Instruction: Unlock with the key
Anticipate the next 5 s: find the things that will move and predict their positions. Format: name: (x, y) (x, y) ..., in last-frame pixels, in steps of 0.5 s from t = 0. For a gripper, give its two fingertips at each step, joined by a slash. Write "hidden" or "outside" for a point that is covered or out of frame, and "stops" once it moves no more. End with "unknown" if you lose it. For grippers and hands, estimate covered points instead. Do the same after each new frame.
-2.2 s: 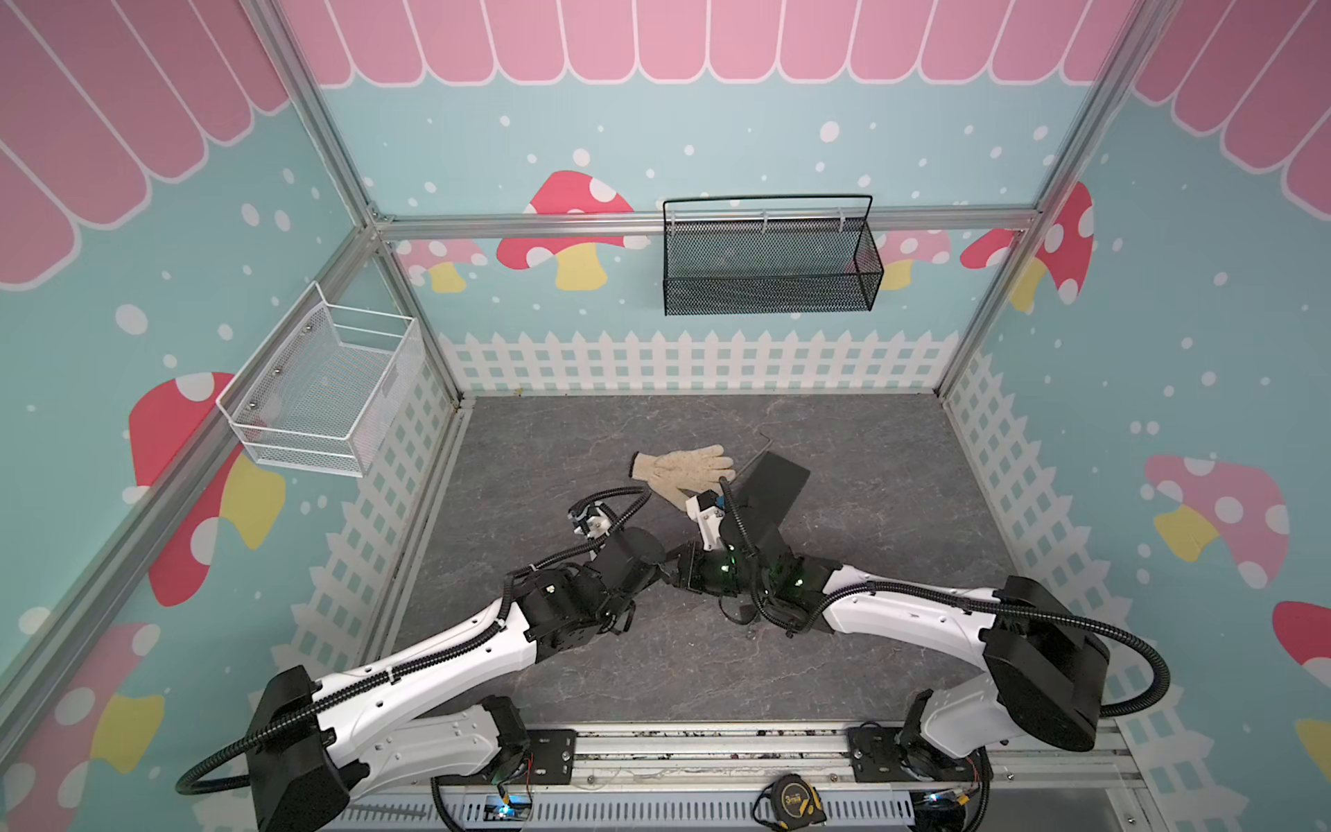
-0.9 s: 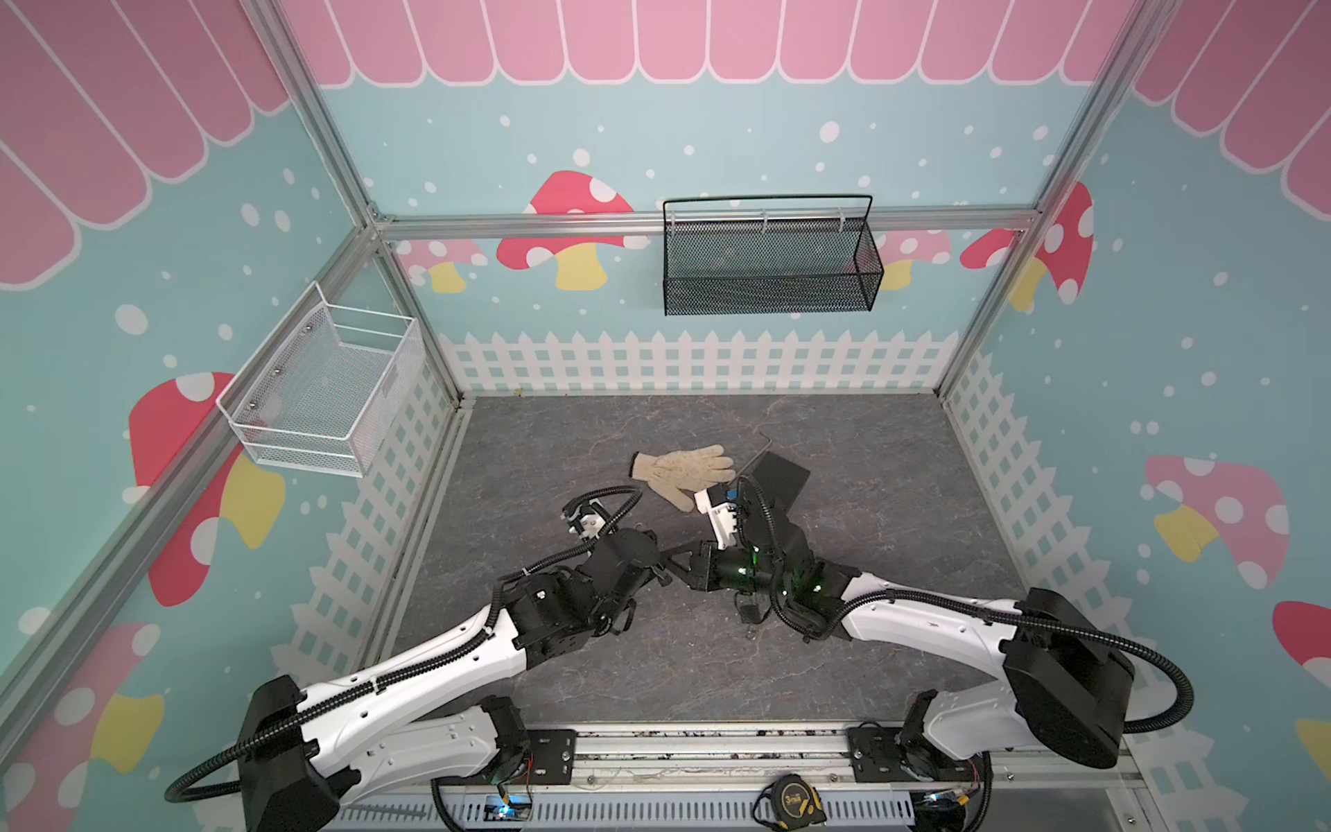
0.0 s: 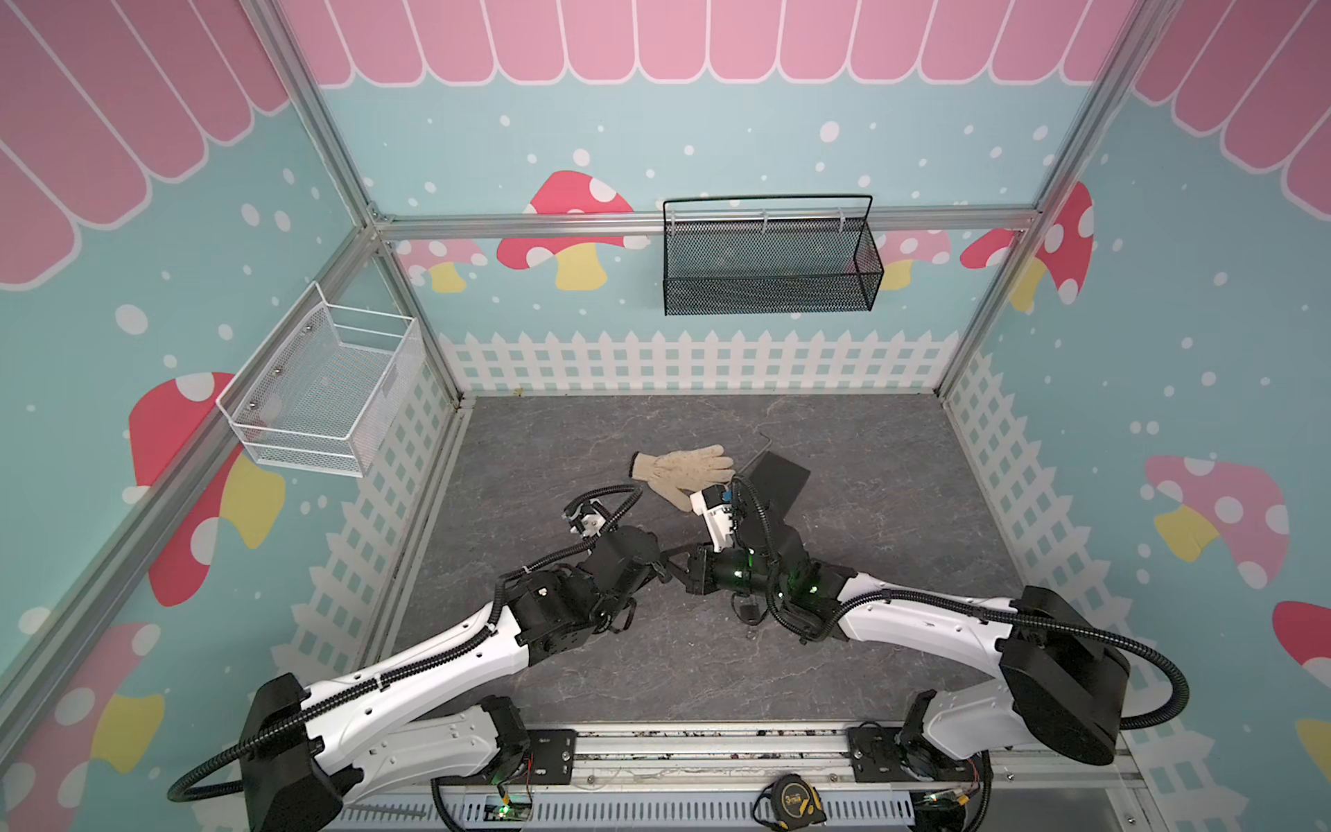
small brass padlock: (663, 570) (665, 570) (667, 570) (668, 569) (668, 568) (669, 566) (671, 564) (666, 550) (665, 542) (654, 535) (637, 535)
small silver key: (661, 553) (663, 553) (667, 553) (670, 552) (670, 549) (671, 547) (673, 545) (670, 539) (671, 537) (656, 524) hidden
robot's left gripper: (647, 546)/(654, 541) (649, 546)/(656, 541) (655, 543)/(662, 539) (656, 536)/(663, 531) (657, 535)/(663, 530) (658, 534)/(665, 529) (661, 537)/(667, 533) (661, 529)/(666, 524) (665, 528)/(670, 523) (662, 527)/(668, 522) (619, 515)/(627, 514)
robot's right gripper: (659, 557)/(659, 557) (662, 557)/(662, 557) (668, 558)/(673, 557) (671, 556)/(677, 557) (667, 554)/(672, 555) (667, 548)/(668, 548) (669, 551)/(669, 551) (667, 543)/(667, 543) (670, 543)/(670, 543) (671, 543)/(673, 544) (701, 535)/(720, 531)

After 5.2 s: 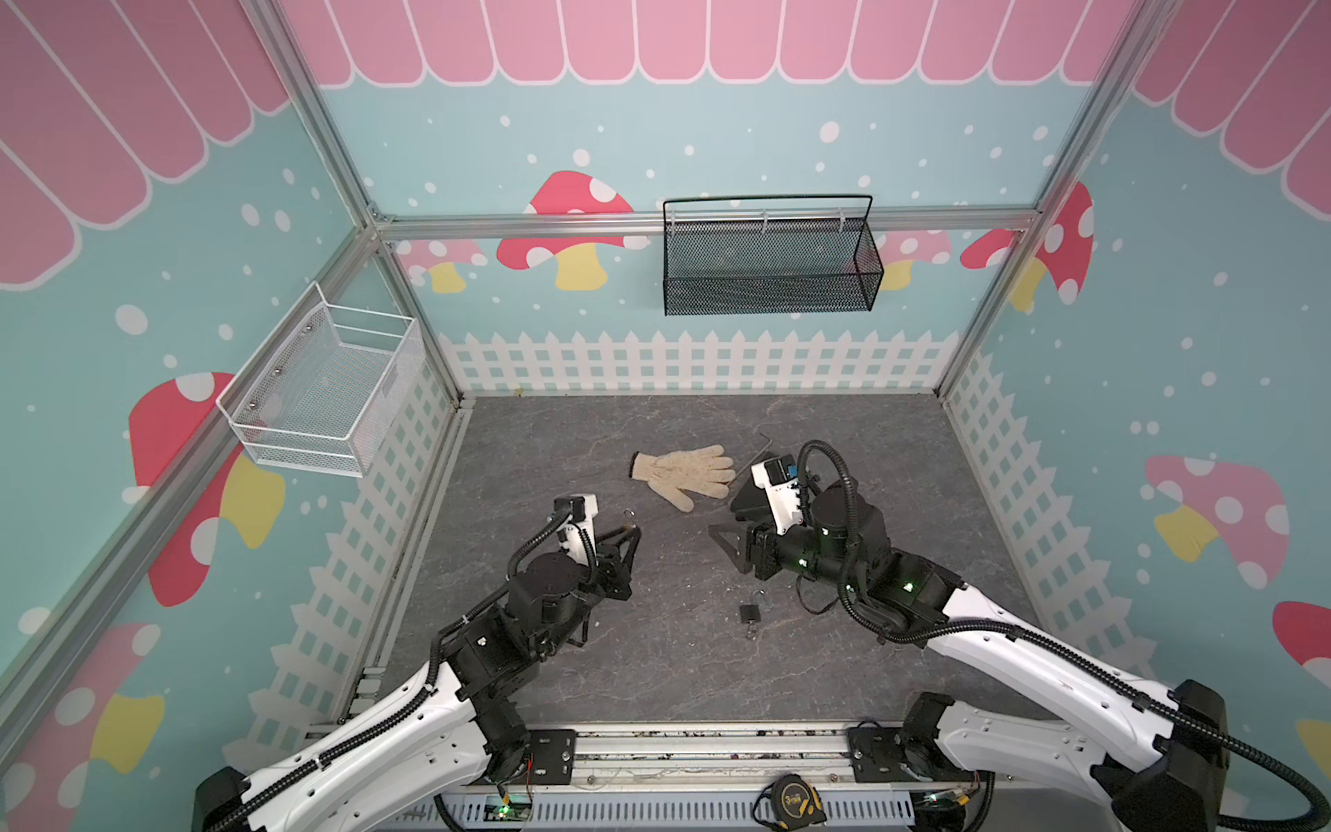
small brass padlock: (630, 539) (676, 543) (674, 535) (670, 532) (670, 532) (669, 535) (665, 540) (665, 560) hidden hidden hidden
robot's left gripper: (627, 530)/(635, 531) (672, 545)/(680, 550) (671, 535)/(679, 540) (668, 532)/(677, 536) (667, 532)/(676, 537) (666, 532)/(674, 537) (659, 534)/(668, 538) (657, 582)/(665, 583) (657, 616)/(665, 616) (658, 628)/(666, 627) (662, 626)/(670, 626)
robot's right gripper: (711, 528)/(734, 519) (690, 525)/(716, 509) (669, 517)/(697, 500) (668, 509)/(698, 491) (675, 504)/(707, 484) (681, 516)/(712, 495) (732, 511)/(765, 497) (739, 554)/(769, 544) (742, 587)/(769, 585) (745, 578)/(772, 578) (748, 575)/(774, 576)

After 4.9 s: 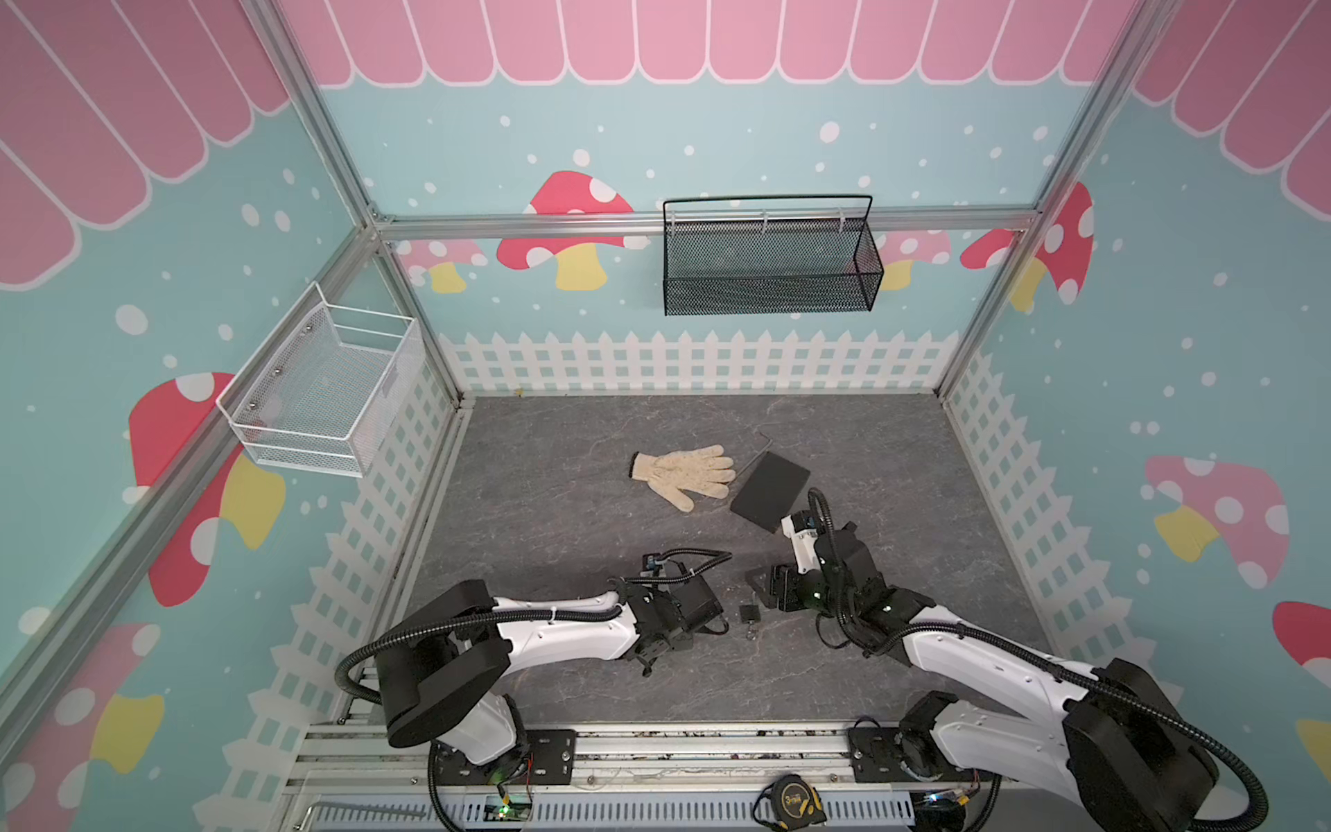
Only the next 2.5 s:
robot's left gripper: (661, 626)/(669, 626) (654, 627)/(677, 625) (567, 555)/(620, 536) (473, 533)/(524, 510) (495, 508)/(546, 495) (495, 500)/(546, 488)
robot's right gripper: (748, 575)/(774, 576) (750, 573)/(776, 574) (787, 506)/(832, 514) (899, 500)/(950, 522) (868, 508)/(919, 515) (861, 500)/(913, 503)

